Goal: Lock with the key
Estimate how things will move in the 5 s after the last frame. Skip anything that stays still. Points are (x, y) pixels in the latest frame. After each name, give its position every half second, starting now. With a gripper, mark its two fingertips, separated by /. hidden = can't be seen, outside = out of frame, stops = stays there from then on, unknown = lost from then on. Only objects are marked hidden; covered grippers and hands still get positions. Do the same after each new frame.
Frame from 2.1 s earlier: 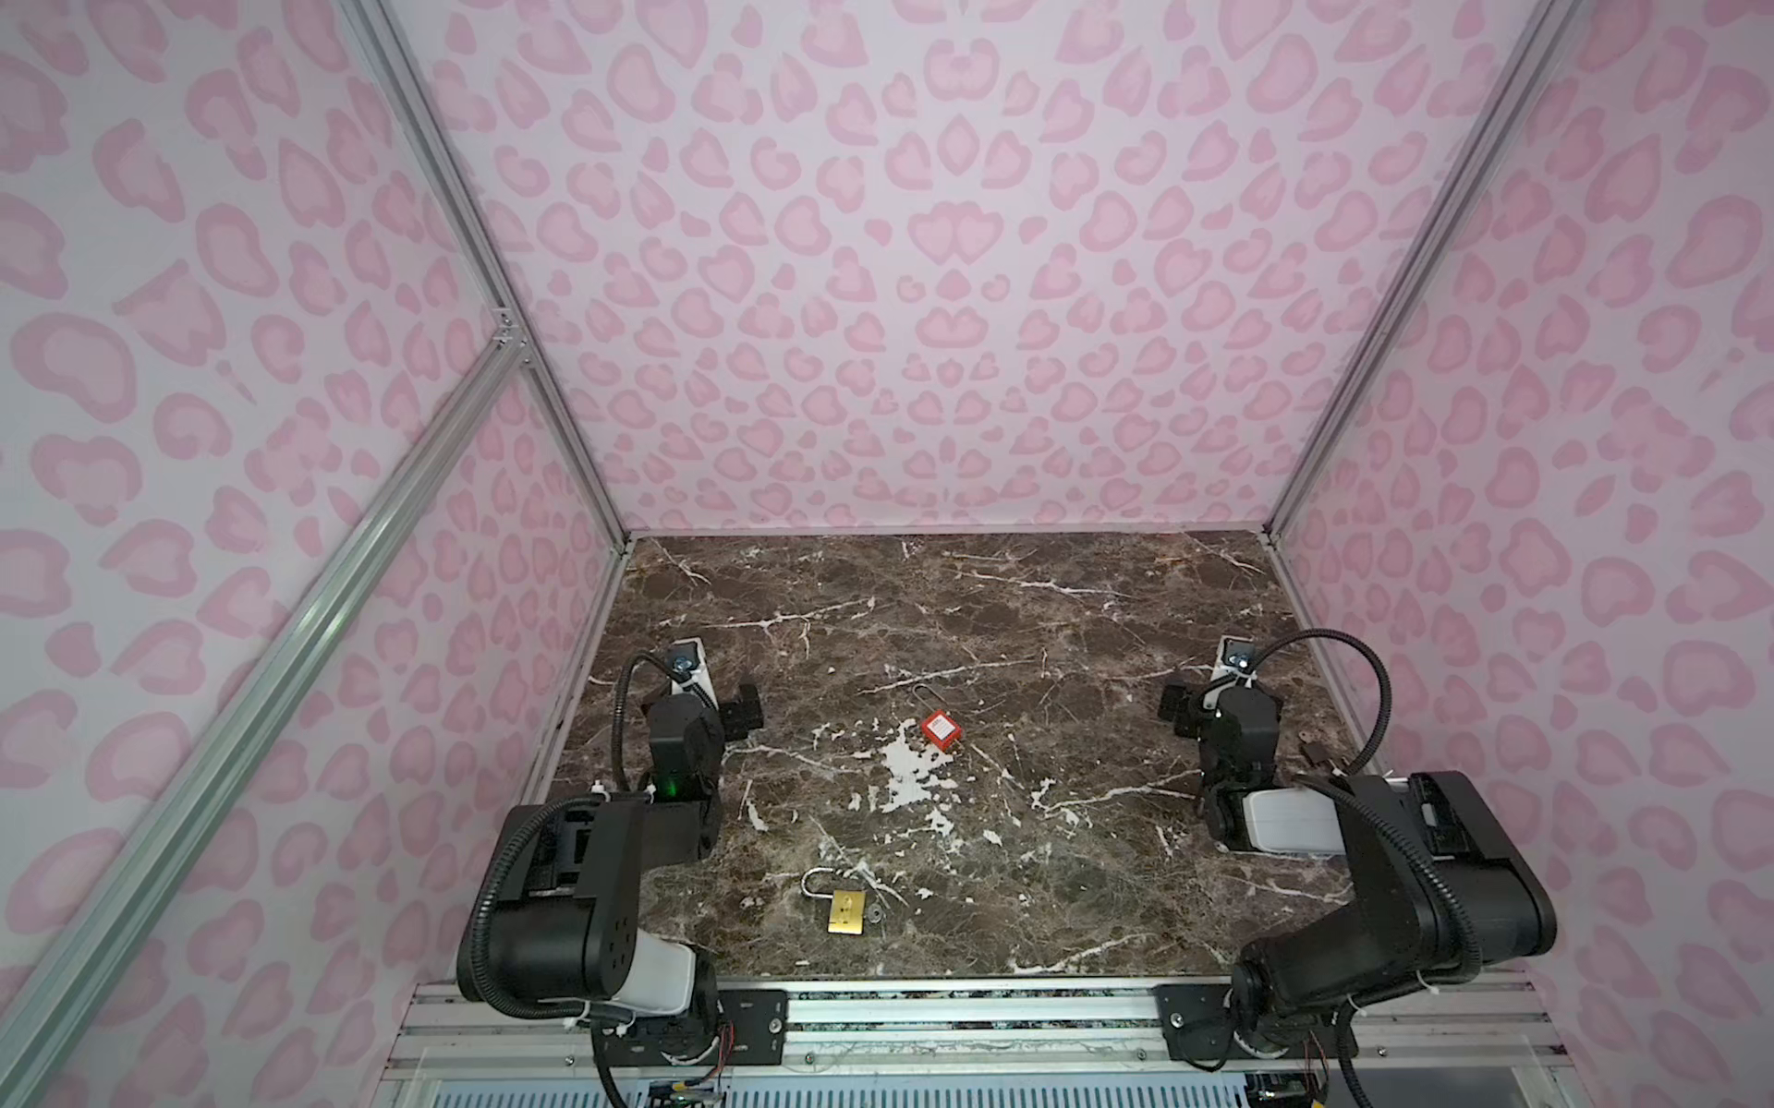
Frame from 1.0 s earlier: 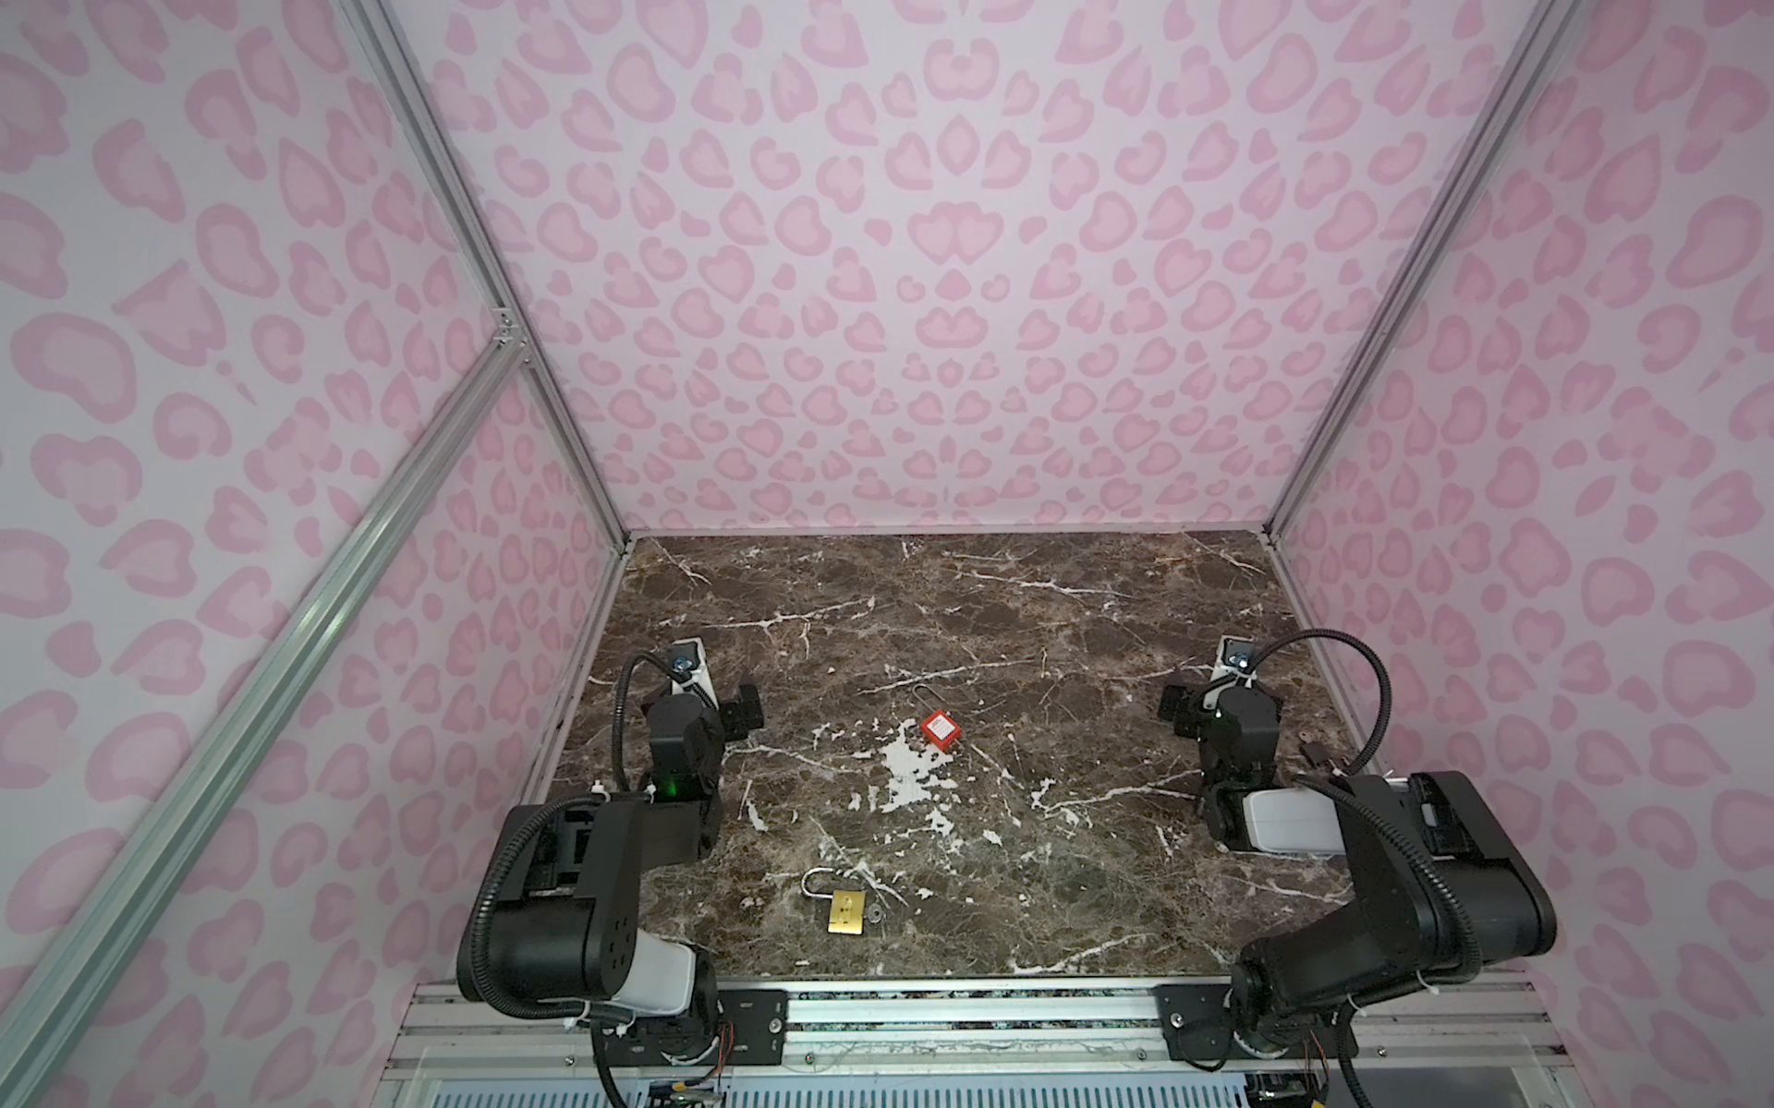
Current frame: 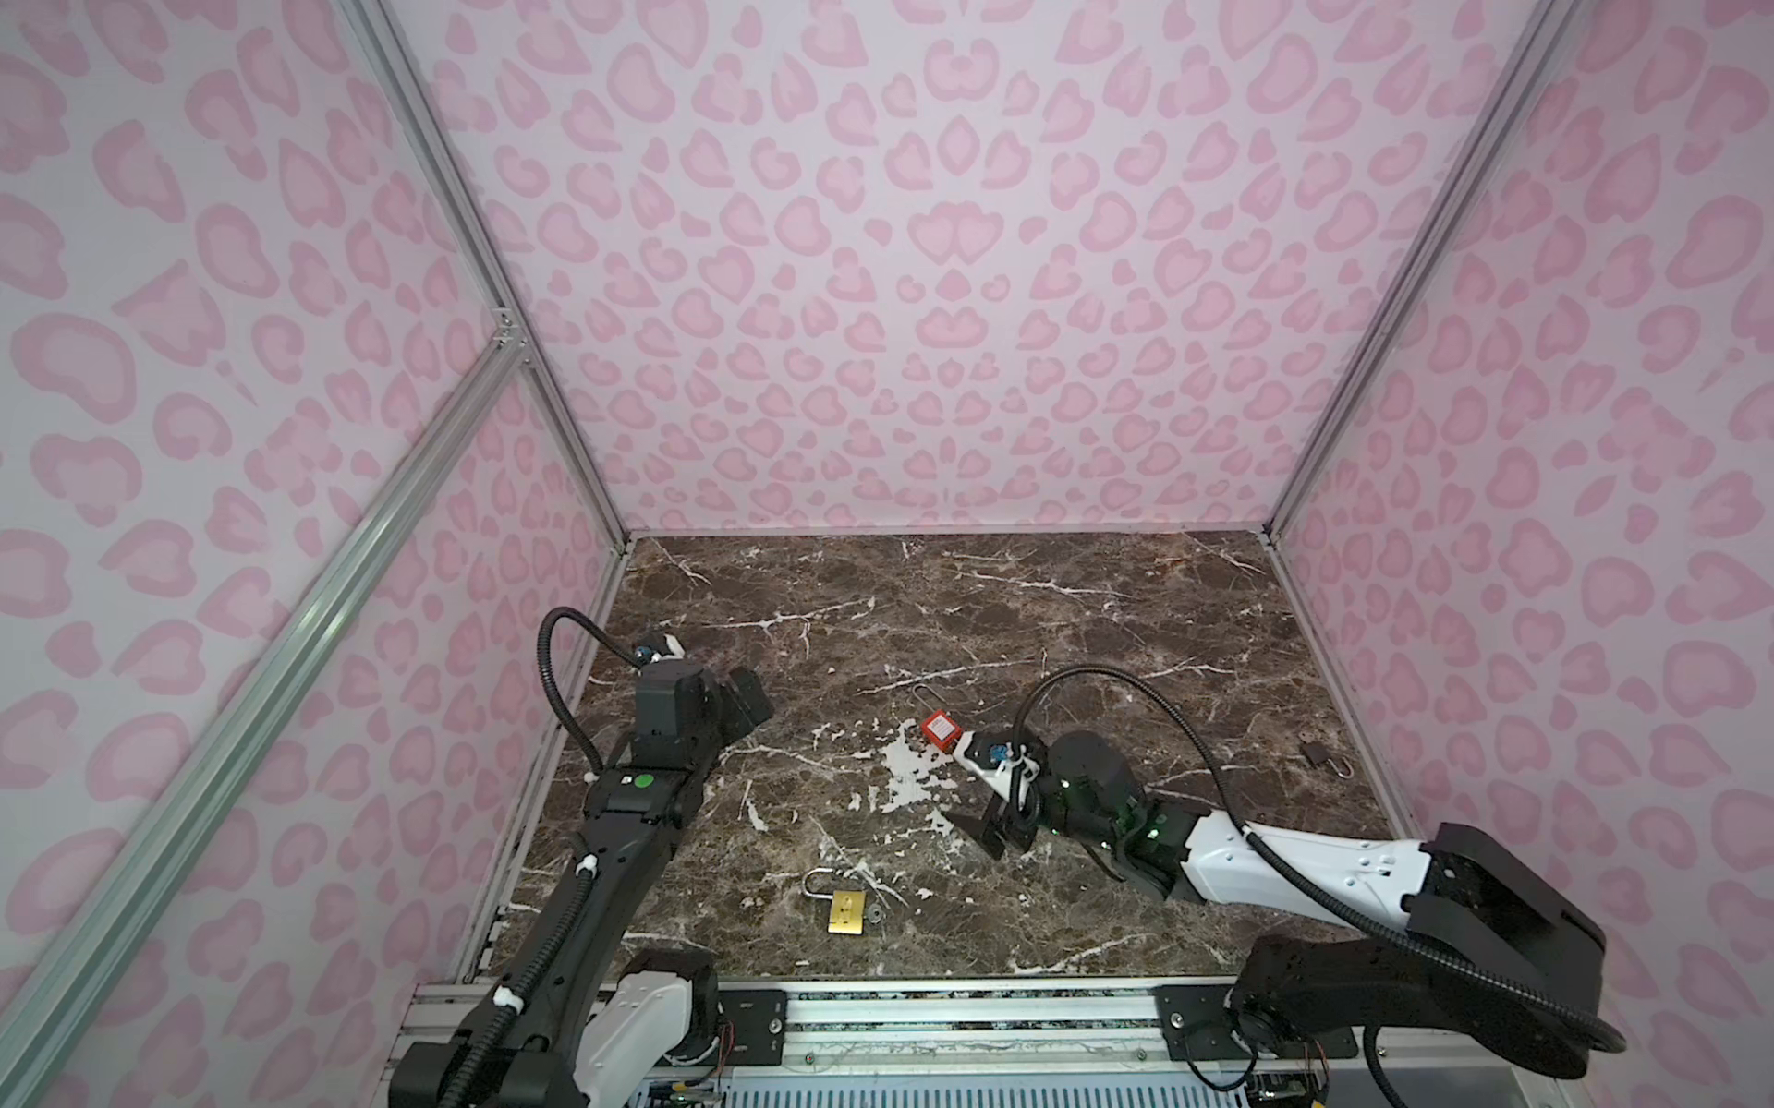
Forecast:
brass padlock: (840, 903) (840, 903) (840, 903) (839, 903) (855, 866) (895, 778) (929, 695) (937, 670) (937, 668) (937, 625) (947, 558)
small silver key: (873, 914) (873, 914) (873, 914) (873, 914) hidden hidden hidden hidden hidden (965, 643) (975, 573)
robot's left gripper: (689, 711)/(752, 675) (708, 753)/(761, 709) (718, 765)/(767, 719) (720, 766)/(769, 720) (725, 755)/(772, 709) (793, 740)/(838, 703) (881, 705)/(915, 681) (922, 677)/(938, 665) (934, 668)/(937, 665) (926, 622)/(931, 619) (942, 550)/(943, 548)
robot's right gripper: (947, 808)/(982, 741) (868, 936)/(872, 858) (859, 944)/(859, 877) (852, 937)/(852, 883) (859, 912)/(862, 875) (902, 784)/(915, 754) (930, 717)/(946, 689) (934, 696)/(950, 667) (933, 695)/(948, 665) (997, 630)/(1033, 600) (1005, 561)/(1011, 571)

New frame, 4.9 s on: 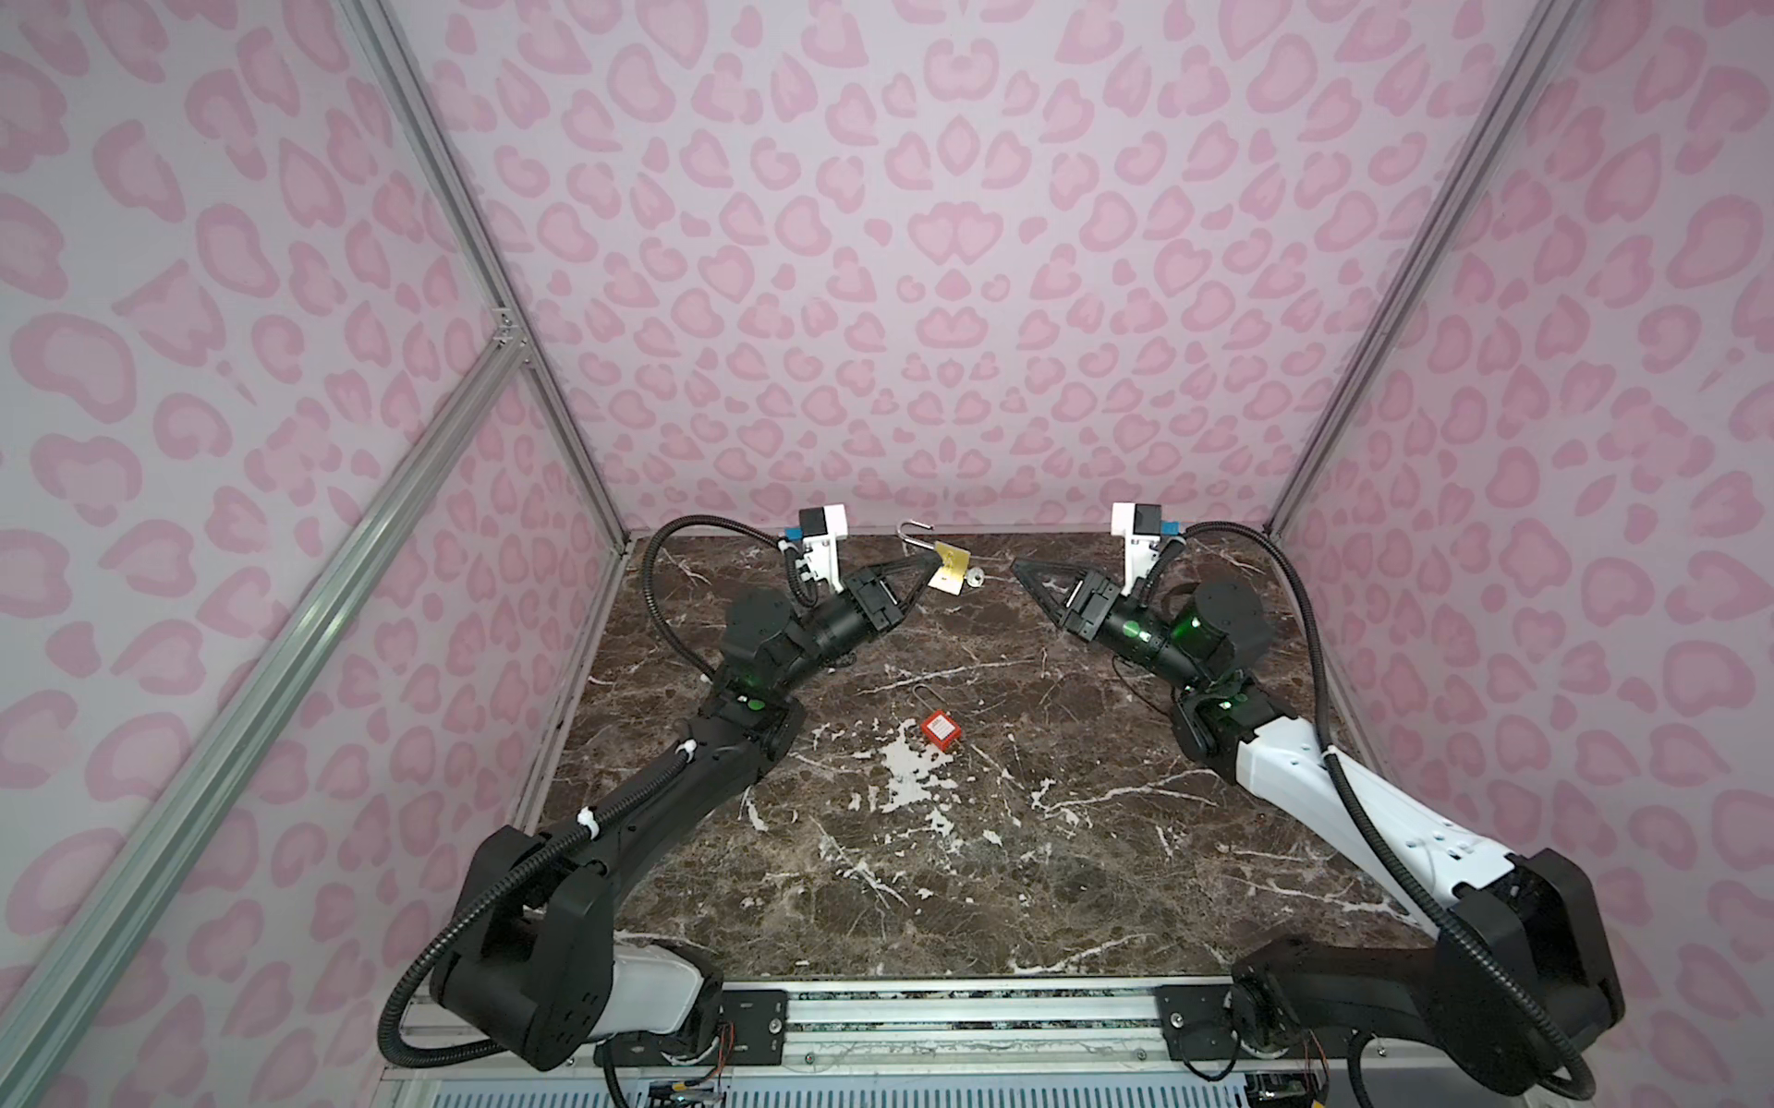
brass padlock: (945, 562) (951, 546) (951, 546) (961, 552) (988, 577) (962, 598) (962, 576) (964, 568) stops
small silver key: (973, 576) (981, 565) (985, 563) (995, 568) (1025, 590) (1001, 603) (1001, 579) (1001, 574) (995, 566) (1003, 565) (1007, 573)
robot's left gripper: (936, 562)/(939, 559) (944, 544)/(946, 542) (946, 546)/(946, 544) (935, 550)/(940, 543) (914, 546)/(921, 539) (922, 554)/(929, 543) (928, 555)/(931, 549) (931, 551)/(931, 550) (936, 545)/(937, 544) (943, 541)/(943, 541) (951, 515)/(951, 514)
robot's right gripper: (1016, 563)/(1026, 567) (975, 557)/(974, 564) (961, 550)/(960, 553) (980, 549)/(979, 550) (1004, 588)/(1005, 589) (976, 600)/(977, 600) (977, 573)/(977, 573) (979, 566)/(979, 568) (969, 559)/(969, 561) (978, 555)/(976, 556) (961, 548)/(960, 550)

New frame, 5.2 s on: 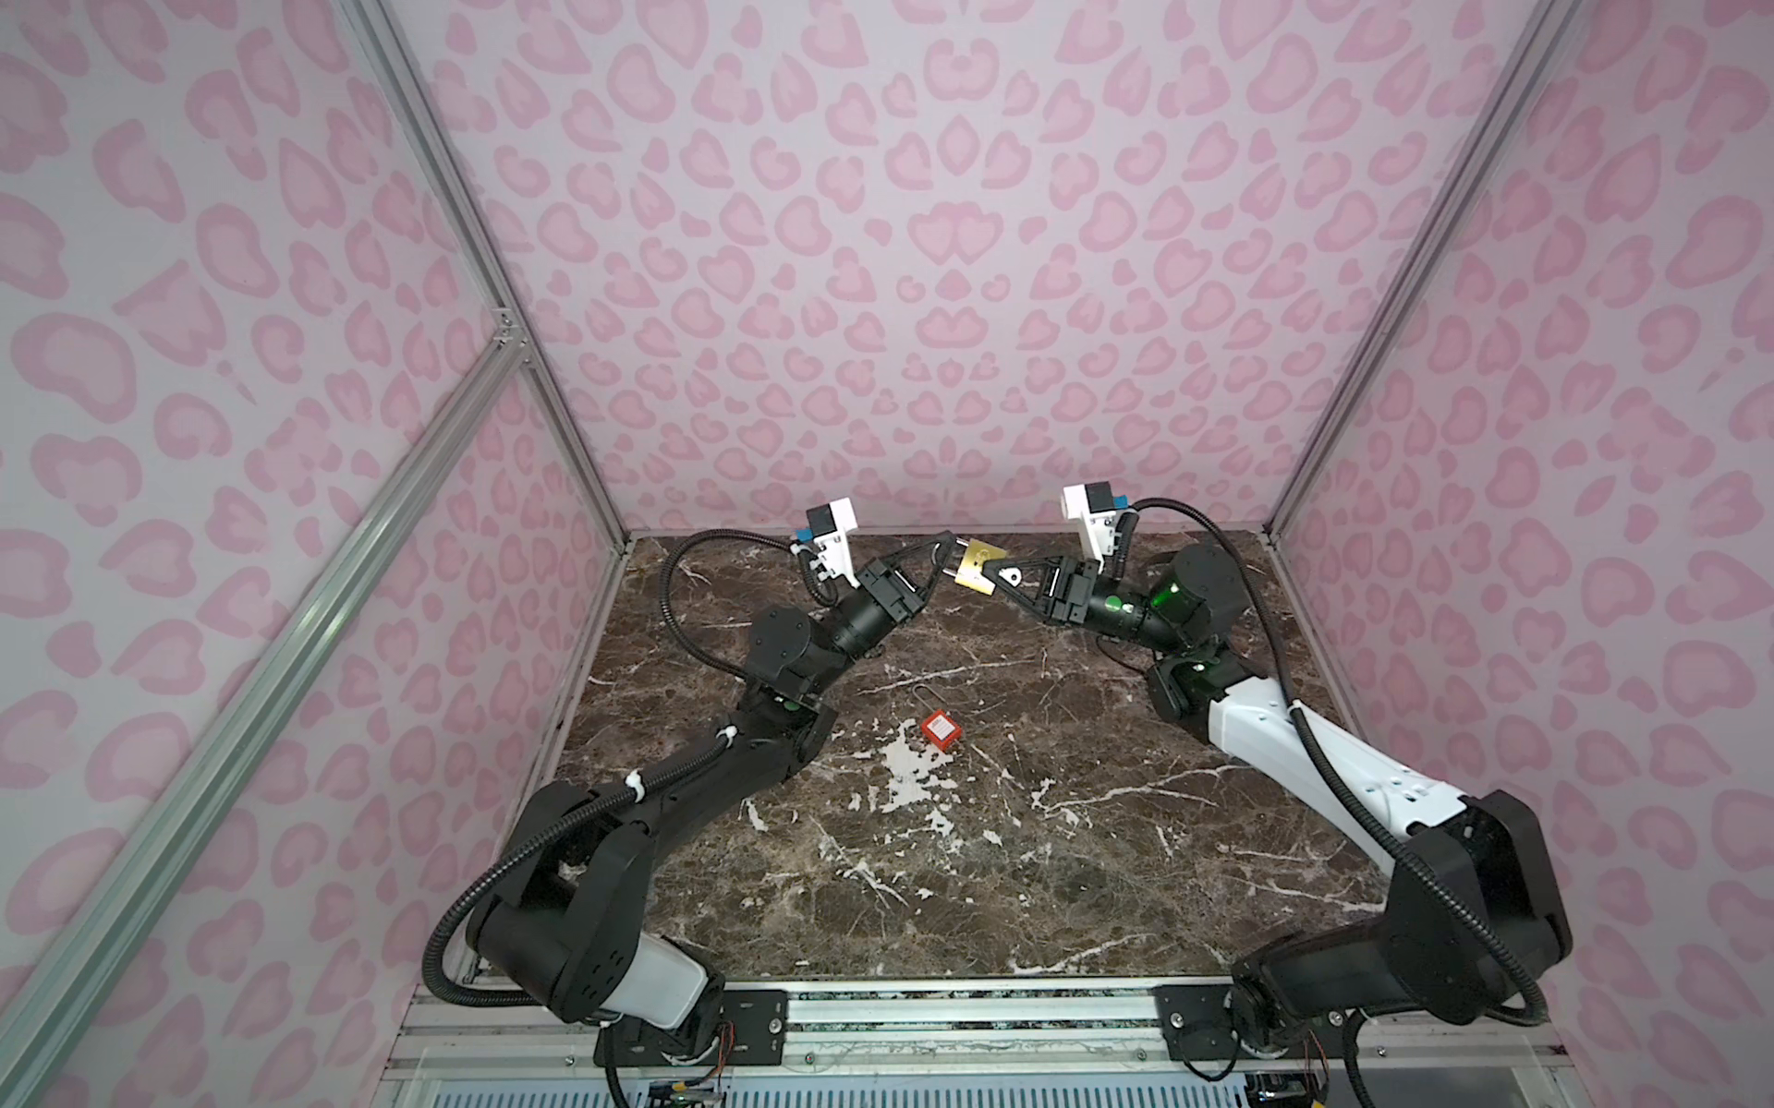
brass padlock: (973, 562) (989, 563) (979, 570) (973, 568) (972, 569) (969, 573) (958, 579) (933, 608) (941, 727) (947, 793) (952, 803)
small silver key: (1009, 576) (1022, 577) (1013, 581) (1009, 579) (1011, 579) (1009, 582) (1014, 590) (1037, 595) (1048, 620) (1051, 641) (1051, 649)
robot's left gripper: (954, 539)/(955, 538) (967, 564)/(969, 560) (967, 564)/(967, 564) (957, 559)/(957, 558) (957, 561)/(957, 560) (955, 564)/(955, 563) (943, 572)/(944, 571) (916, 584)/(917, 583) (937, 719)/(939, 719) (949, 776)/(951, 776) (948, 789)/(956, 790)
robot's right gripper: (987, 563)/(986, 565) (1000, 567)/(1000, 568) (994, 577)/(994, 579) (1005, 583)/(1005, 585) (1001, 575)/(1000, 577) (1002, 577)/(1002, 577) (1007, 587)/(1007, 587) (1034, 594)/(1034, 594) (1043, 623)/(1043, 623) (1046, 643)/(1046, 643) (1048, 651)/(1048, 652)

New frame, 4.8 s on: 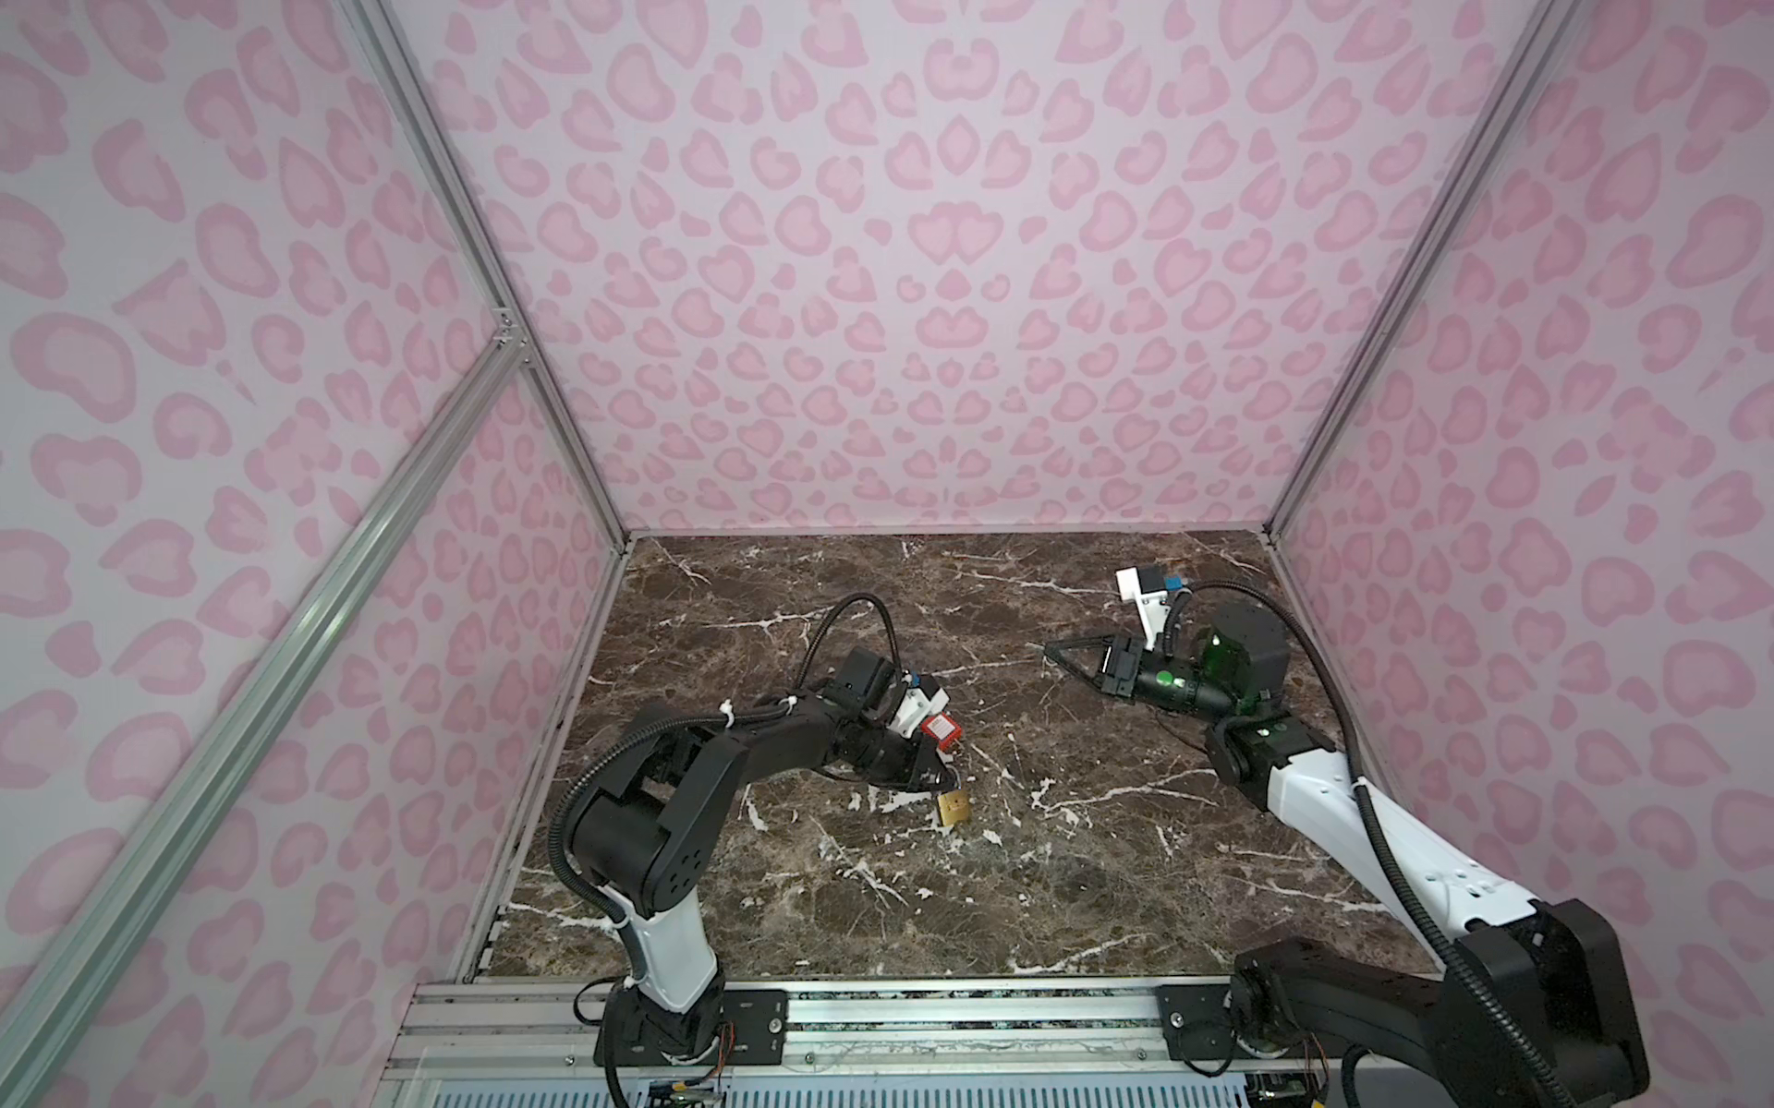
robot's left gripper: (951, 786)/(954, 786) (944, 787)/(963, 789) (947, 778)/(971, 780) (939, 757)/(964, 759) (891, 716)/(918, 715) (877, 731)/(905, 729) stops
robot's right gripper: (1047, 647)/(1047, 647) (1049, 653)/(1049, 653) (1050, 661)/(1050, 661) (1033, 712)/(1033, 712) (1008, 779)/(1008, 778) (987, 782)/(988, 781) (996, 794)/(997, 793) (993, 801)/(994, 800) (984, 802)/(993, 789) (1004, 773)/(1011, 766) (1010, 803)/(1017, 796)

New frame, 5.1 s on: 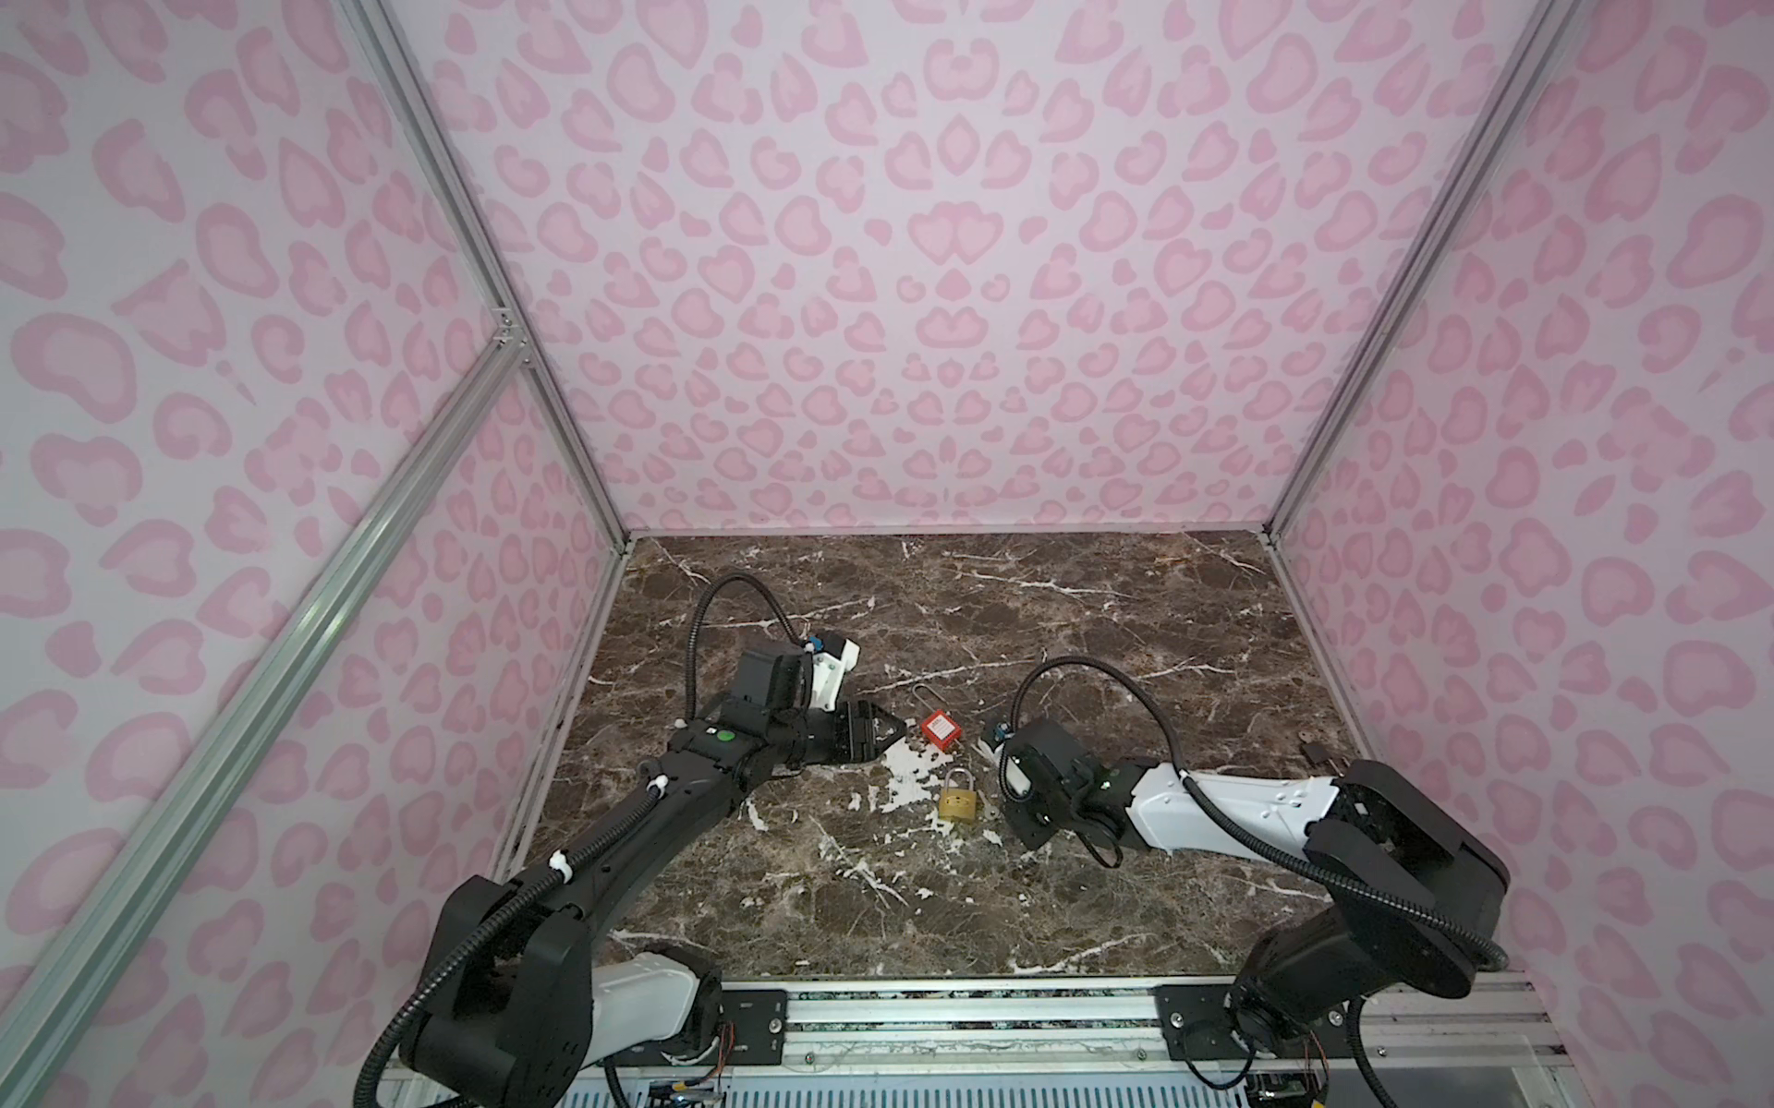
red padlock: (942, 731) (942, 731) (942, 731) (942, 731) (942, 731) (940, 731) (934, 731) (931, 692) (929, 697) (923, 705) (912, 709)
robot's left gripper: (877, 732)/(904, 729) (878, 732)/(905, 730) (877, 732)/(905, 730) (877, 733)/(905, 730) (878, 735)/(906, 731) (878, 735)/(906, 730) (874, 725)/(902, 718) (879, 715)/(906, 705) (894, 715)/(922, 703) (902, 709)/(925, 700) (916, 703)/(924, 700)
robot's right gripper: (1010, 805)/(1018, 799) (1003, 812)/(1011, 805) (1002, 812)/(1011, 804) (1012, 769)/(1033, 754) (950, 756)/(987, 729) (932, 750)/(962, 728) (934, 741)/(952, 727) (937, 708)/(955, 695) (932, 715)/(949, 701) (926, 730)/(941, 716) (912, 731)/(936, 709)

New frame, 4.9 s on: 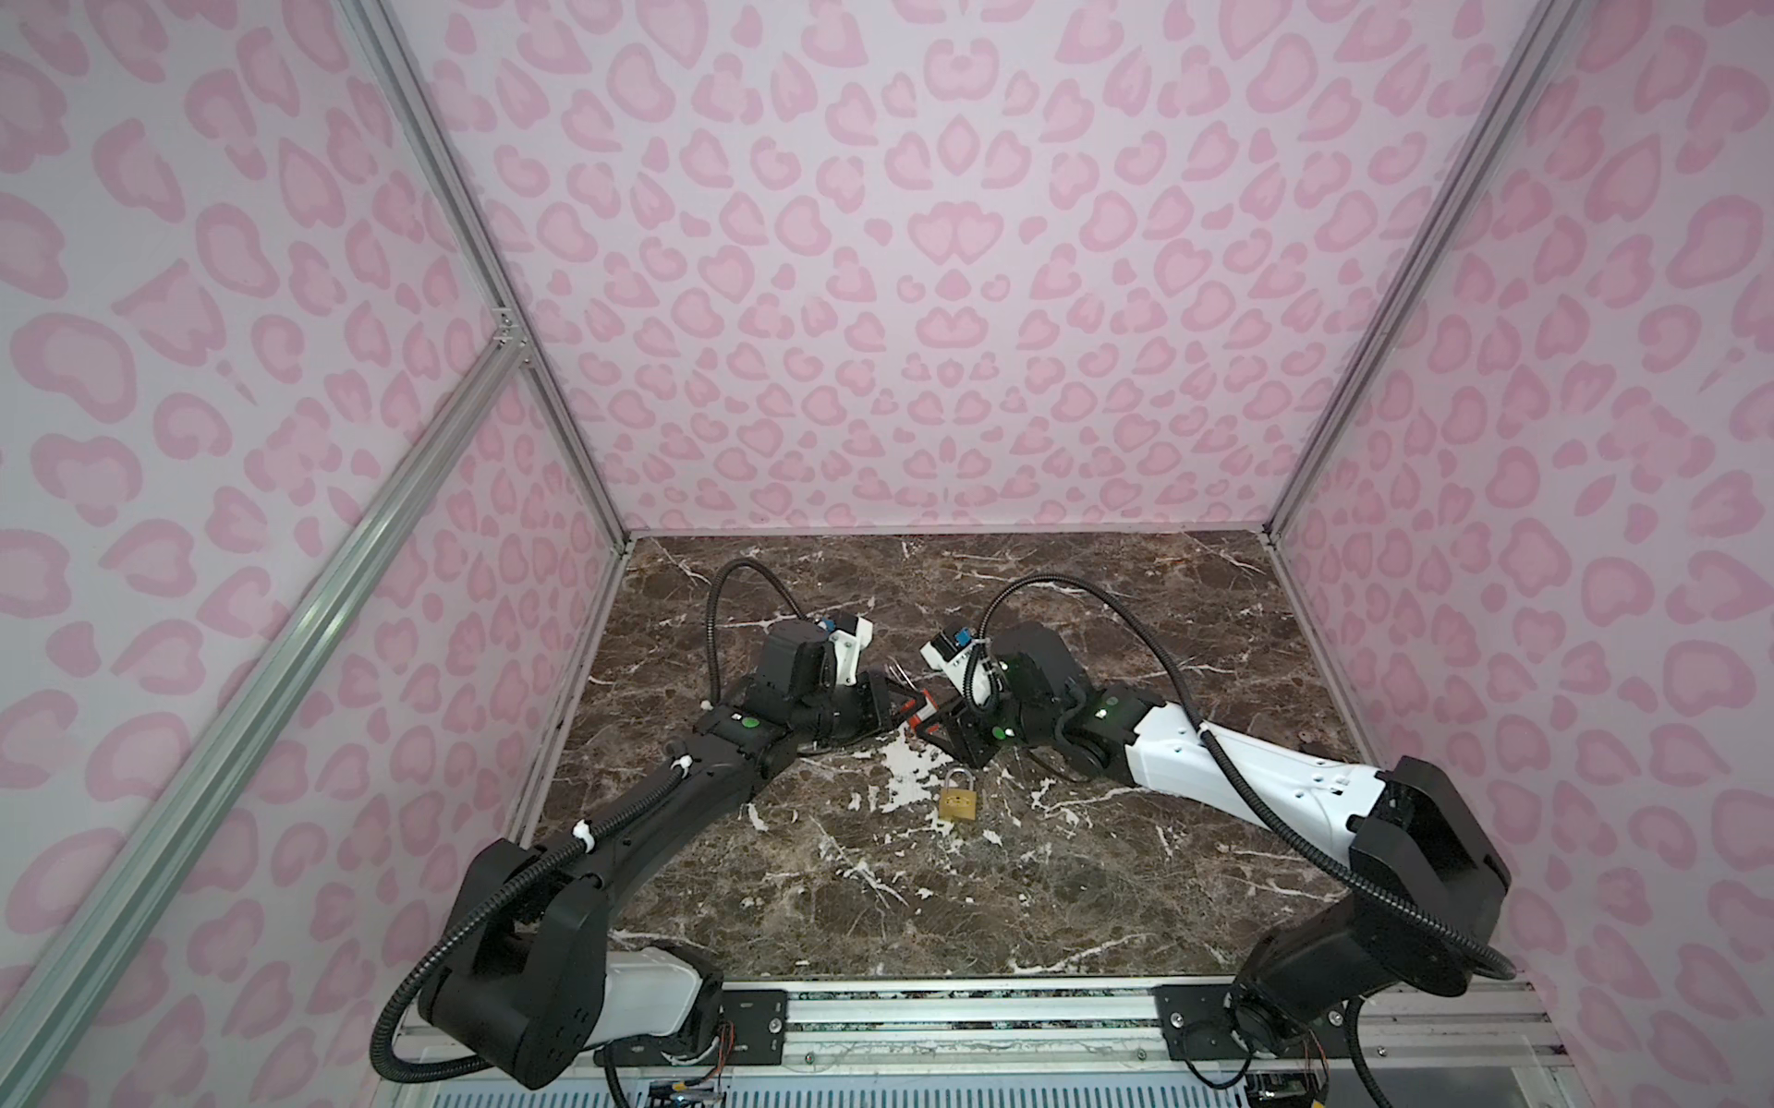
red padlock: (912, 712) (912, 695) (902, 643) (895, 623) (893, 621) (897, 625) (918, 615) (904, 637) stops
robot's left gripper: (916, 705)/(923, 702) (904, 685)/(913, 681) (884, 634)/(891, 629) (888, 614)/(894, 608) (888, 613)/(894, 608) (883, 621)/(895, 609) (853, 619)/(870, 601) (844, 612)/(860, 593) stops
robot's right gripper: (917, 730)/(934, 715) (946, 694)/(977, 676) (951, 616)/(958, 628) (914, 613)/(911, 630) (905, 616)/(901, 626) (904, 622)/(901, 627) (932, 619)/(930, 624) (921, 641)/(919, 645) (915, 645)/(912, 649) stops

